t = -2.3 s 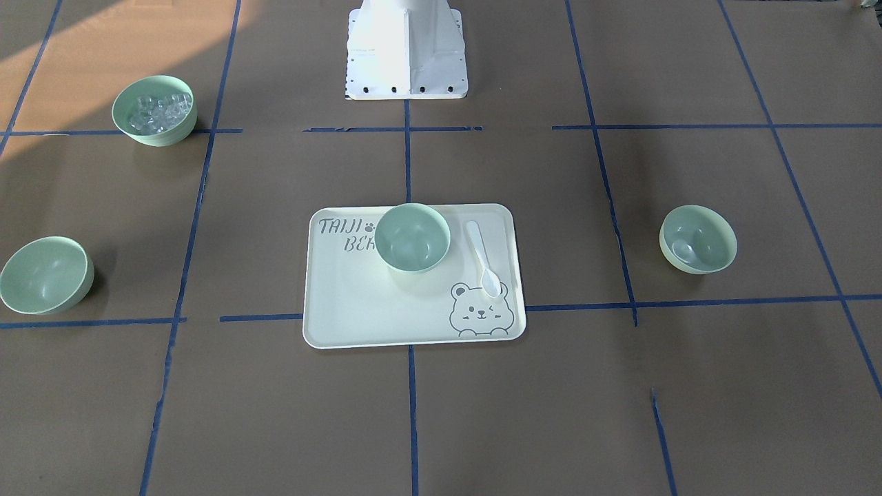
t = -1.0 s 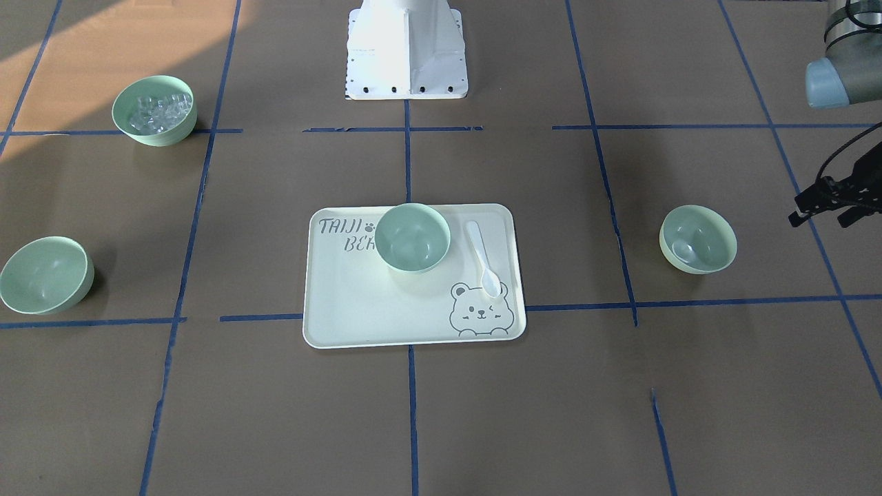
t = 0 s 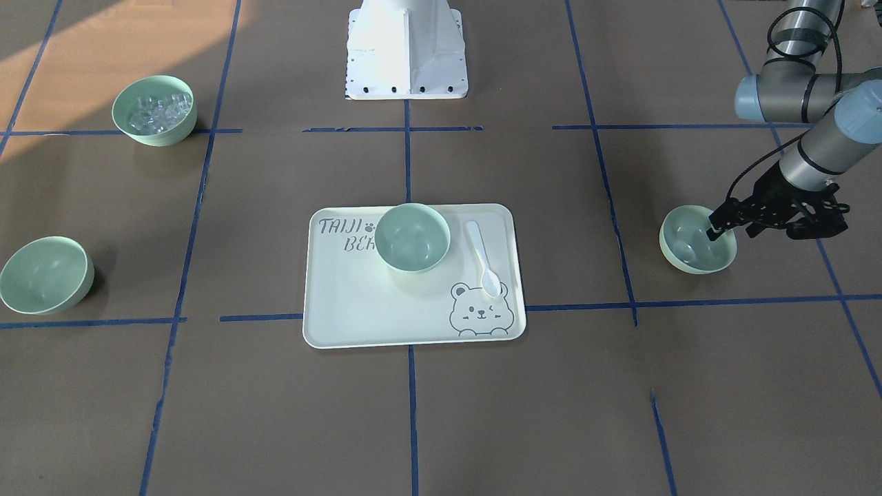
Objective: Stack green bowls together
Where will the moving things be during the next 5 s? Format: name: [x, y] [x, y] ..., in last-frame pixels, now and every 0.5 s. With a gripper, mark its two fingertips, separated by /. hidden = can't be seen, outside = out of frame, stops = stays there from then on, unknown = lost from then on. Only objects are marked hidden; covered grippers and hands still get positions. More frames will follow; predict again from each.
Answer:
empty green bowl: [697, 238] [695, 237] [690, 233] [678, 223] [668, 218] [661, 224] [654, 230] [612, 236] [539, 238] [476, 233] [418, 229]
robot's left gripper: [748, 235]/[710, 237] [731, 236]/[706, 238] [714, 236]/[711, 236] [698, 215]/[695, 215] [696, 219]/[693, 219] [691, 223]/[689, 224] [686, 226]/[684, 226] [652, 233]/[649, 234] [554, 232]/[552, 233] [473, 223]/[470, 224] [452, 221]/[449, 222]
robot's right gripper: outside outside outside [6, 242]/outside [26, 263]/outside [37, 276]/outside [31, 284]/[14, 285] [39, 282]/[36, 282] [28, 290]/[26, 291] [32, 293]/[30, 294] [36, 290]/[34, 291]

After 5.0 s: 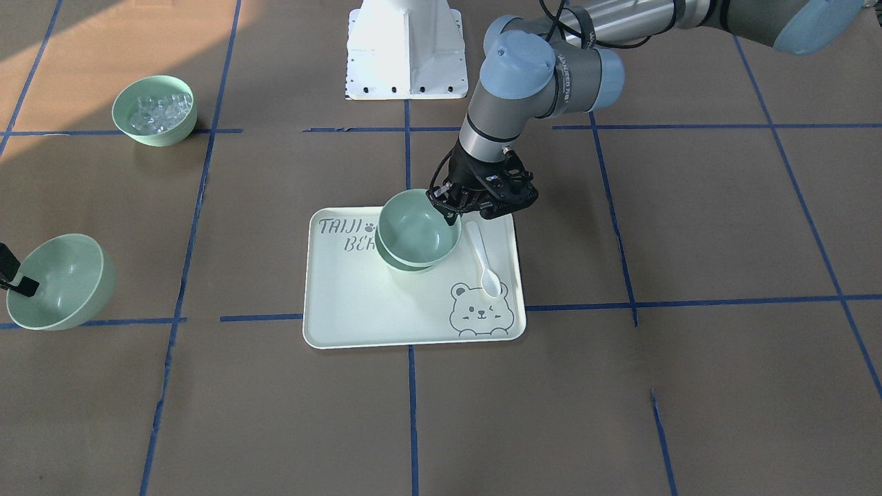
empty green bowl: [61, 281] [61, 281] [61, 281] [109, 275] [216, 260] [306, 245] [388, 230] [396, 230] [405, 230] stops
robot's left gripper: [452, 221]/[449, 222] [444, 220]/[441, 221] [451, 221]/[437, 225] [476, 219]/[432, 230] [539, 222]/[489, 231] [629, 233]/[573, 239] [711, 244]/[650, 246] [744, 247]/[681, 246] [745, 247]/[682, 246] [746, 248]/[683, 247] [776, 249]/[711, 248]
robot's right gripper: [36, 290]/[34, 291] [36, 290]/[34, 290] [37, 290]/[34, 290] [57, 288]/[55, 289] [182, 272]/[180, 272] [284, 258]/[282, 259] [353, 242]/[351, 243] [371, 233]/[368, 233] [378, 231]/[369, 232] [393, 232]/[351, 238] [334, 229]/[278, 236]

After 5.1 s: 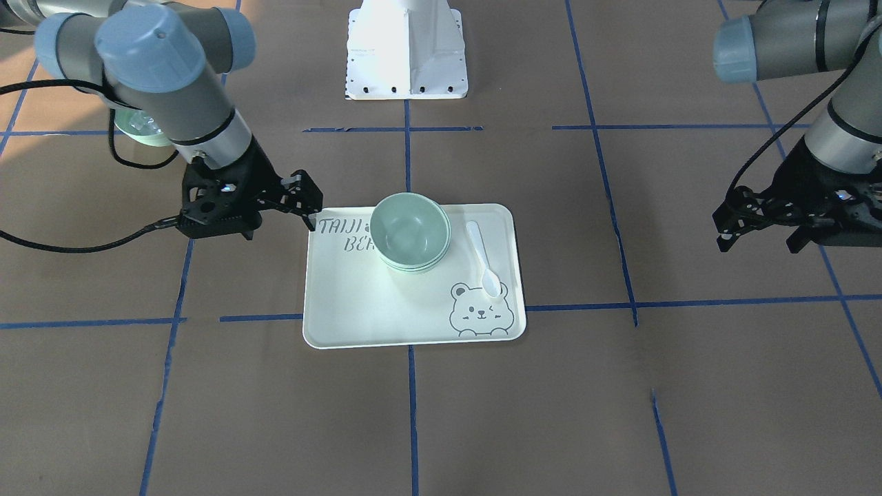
robot's left gripper: [788, 249]/[723, 247] [880, 241]/[814, 233] outside outside outside stops
robot's right gripper: [312, 227]/[255, 235] [162, 231]/[100, 246] outside outside outside outside outside outside stops

